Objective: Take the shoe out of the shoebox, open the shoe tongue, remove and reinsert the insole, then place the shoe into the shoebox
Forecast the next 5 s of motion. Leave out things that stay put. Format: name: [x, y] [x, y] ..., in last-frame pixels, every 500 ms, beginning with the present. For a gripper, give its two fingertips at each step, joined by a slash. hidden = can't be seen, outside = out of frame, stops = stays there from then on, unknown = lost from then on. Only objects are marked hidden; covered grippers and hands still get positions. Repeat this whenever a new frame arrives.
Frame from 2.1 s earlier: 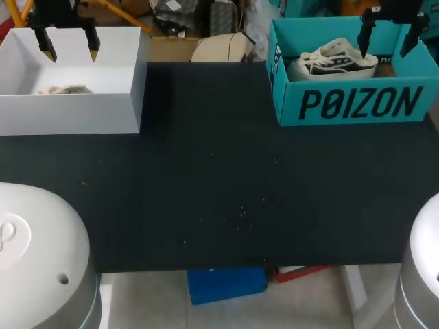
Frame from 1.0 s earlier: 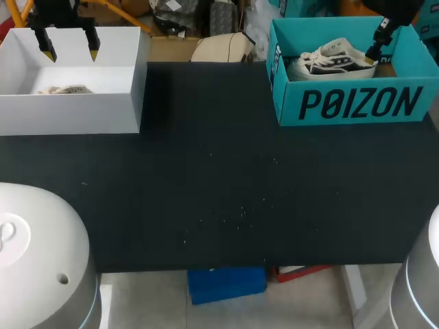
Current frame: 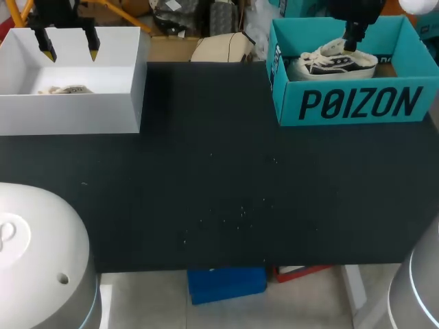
black and white canvas shoe: [333, 65] [333, 65] [333, 65] [333, 65] [333, 63] [338, 53] [342, 37] [322, 39] [291, 64] [259, 106] [236, 146]
robot's right gripper: [344, 54]/[345, 41] [343, 62]/[342, 52] [343, 70]/[341, 61] [339, 77]/[336, 68] [338, 74]/[338, 73] [345, 58]/[345, 57] [351, 42]/[351, 41] [328, 43]/[328, 42] [295, 67]/[295, 67] [263, 118]/[263, 117] [240, 161]/[240, 160]

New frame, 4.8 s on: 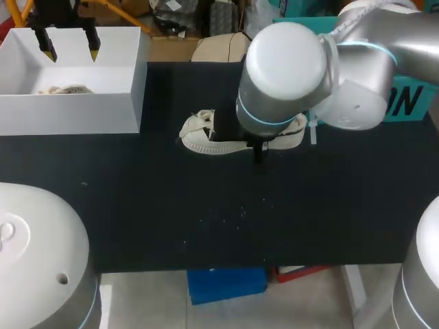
black and white canvas shoe: [243, 131] [227, 164] [221, 176] stops
robot's right gripper: [249, 143]/[249, 142] [230, 178]/[230, 177] [220, 179]/[223, 157] [227, 163]/[232, 127] [255, 153]/[255, 119] [262, 152]/[261, 118] [263, 153]/[263, 120] [270, 157]/[272, 127] [268, 178]/[273, 150] [266, 184]/[269, 157] [260, 189]/[263, 163]

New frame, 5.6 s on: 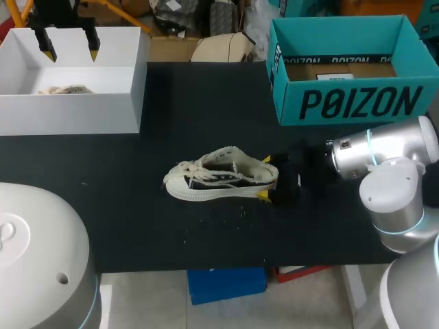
robot's left gripper: [56, 59]/[92, 59] [56, 60]/[92, 60] [100, 81]/[138, 81] [117, 98]/[156, 98] [130, 104]/[168, 105] [165, 132]/[202, 137] [193, 144]/[228, 152] [213, 157]/[246, 167] [205, 161]/[236, 174] [206, 164]/[222, 172] [214, 166]/[215, 166]

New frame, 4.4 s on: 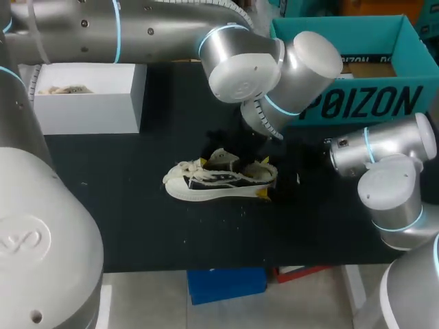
robot's left gripper: [203, 164]/[223, 174] [214, 166]/[215, 167] [210, 155]/[211, 155] [185, 161]/[186, 161] [149, 159]/[175, 167] [129, 164]/[164, 172] [140, 143]/[174, 157] [177, 130]/[188, 138] [195, 131]/[195, 131] [200, 129]/[200, 129] [215, 144]/[215, 144]

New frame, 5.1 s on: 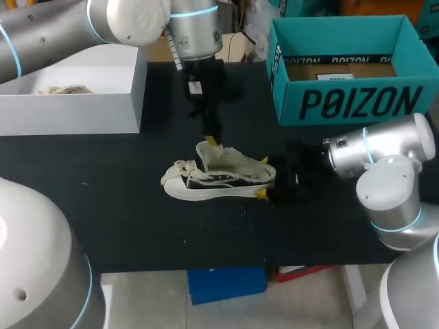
robot's left gripper: [216, 147]/[216, 147] [220, 150]/[220, 150] [220, 146]/[220, 146] [231, 158]/[231, 158] [236, 169]/[236, 169] [235, 171]/[235, 171] [231, 175]/[231, 175] [231, 185]/[231, 185] [232, 191]/[232, 191] [232, 187]/[231, 194] [228, 185]/[229, 194]

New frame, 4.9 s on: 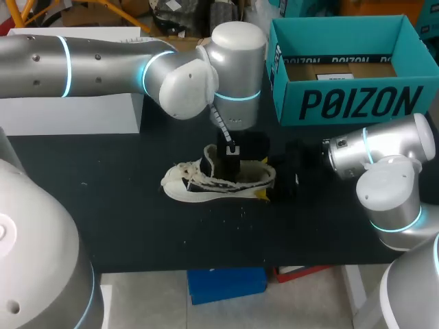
white and blue insole: hidden hidden hidden hidden hidden [225, 185] [227, 184] [228, 181] [231, 180] [235, 180] [238, 180]
robot's left gripper: [229, 185]/[230, 194] [221, 183]/[223, 193] [220, 180]/[221, 189] [217, 177]/[218, 185] [220, 186]/[220, 187] [226, 189]/[226, 191] [225, 189]/[225, 190] [224, 180]/[224, 182] [234, 171]/[231, 187] [249, 171]/[244, 186] [258, 168]/[254, 184]

